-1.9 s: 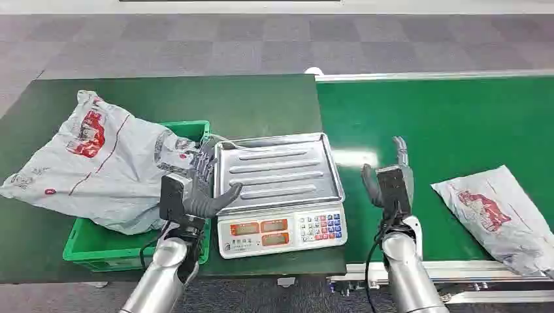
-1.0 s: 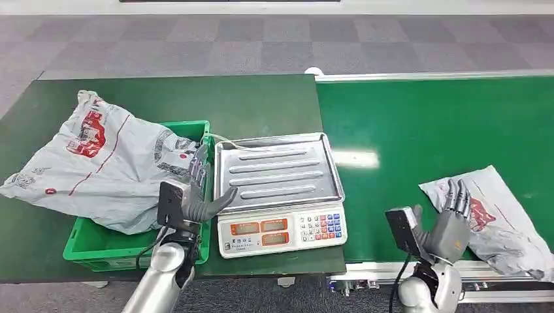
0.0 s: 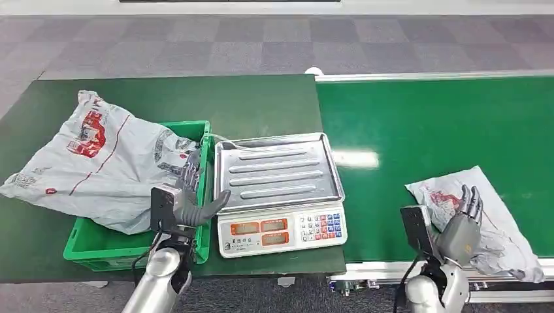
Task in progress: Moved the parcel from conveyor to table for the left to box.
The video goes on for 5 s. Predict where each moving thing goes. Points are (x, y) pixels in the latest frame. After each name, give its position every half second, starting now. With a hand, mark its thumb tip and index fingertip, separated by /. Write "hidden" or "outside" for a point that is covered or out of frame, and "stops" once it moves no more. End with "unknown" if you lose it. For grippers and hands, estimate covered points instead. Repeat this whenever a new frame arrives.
small white parcel with red print: (474, 220) (467, 220) (460, 220) (452, 220) (444, 221) (438, 222) (431, 222) (424, 221) (427, 209) (431, 197) (397, 170)
left robot hand: (228, 192)/(197, 151) (224, 193)/(194, 152) (222, 196)/(193, 156) (219, 196)/(188, 156) (215, 197)/(183, 156) (214, 198)/(182, 156) (212, 197)/(181, 157) (212, 198)/(180, 158) (214, 196)/(183, 155) (216, 194)/(186, 152) (223, 188)/(191, 145)
right robot hand: (430, 210)/(465, 186) (425, 207)/(460, 183) (422, 212)/(455, 188) (430, 224)/(463, 200) (435, 234)/(469, 210) (432, 237)/(462, 212) (420, 242)/(439, 222) (415, 239)/(428, 222) (423, 221)/(437, 206) (431, 204)/(446, 190) (398, 174)/(412, 159)

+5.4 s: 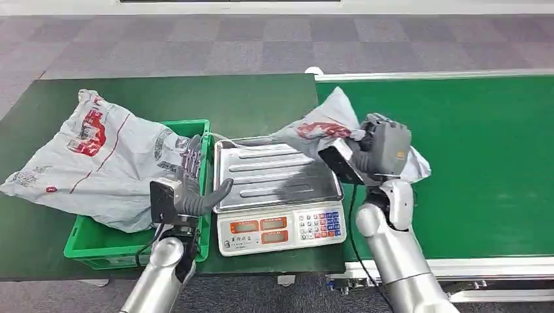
small white parcel with red print: (350, 141) (319, 155) (307, 164) (307, 169) (306, 175) (306, 180) (306, 181) (306, 183) (303, 182) (289, 180) (267, 166)
left robot hand: (230, 181)/(197, 136) (231, 179)/(198, 134) (233, 180)/(199, 135) (239, 179)/(205, 130) (244, 178)/(210, 125) (250, 177)/(216, 120) (274, 195)/(269, 161) (298, 213)/(323, 203) (305, 209)/(320, 201) (300, 194)/(314, 183) (283, 166)/(295, 153)
right robot hand: (350, 144)/(362, 126) (321, 153)/(329, 132) (308, 155)/(325, 111) (324, 161)/(344, 120) (339, 166)/(363, 130) (355, 172)/(383, 140) (353, 172)/(379, 140) (350, 171)/(376, 139) (351, 168)/(377, 136) (354, 173)/(380, 140) (353, 181)/(380, 146)

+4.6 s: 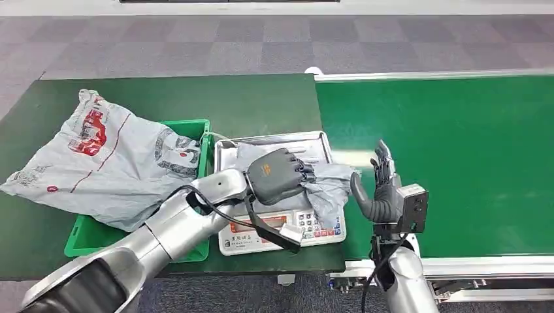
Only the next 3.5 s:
small white parcel with red print: (286, 180) (262, 163) (221, 164) (180, 165) (163, 165) stops
left robot hand: (299, 190)/(313, 179) (279, 160)/(290, 147) (236, 153)/(244, 129) (193, 146)/(198, 110) (201, 150)/(200, 105) (242, 162)/(232, 110) (260, 169)/(237, 123) (257, 171)/(227, 131)
right robot hand: (354, 174)/(381, 141) (353, 182)/(380, 147) (356, 188)/(384, 152) (359, 193)/(387, 158) (352, 186)/(379, 151) (339, 171)/(364, 135) (327, 170)/(351, 136) (324, 171)/(350, 138)

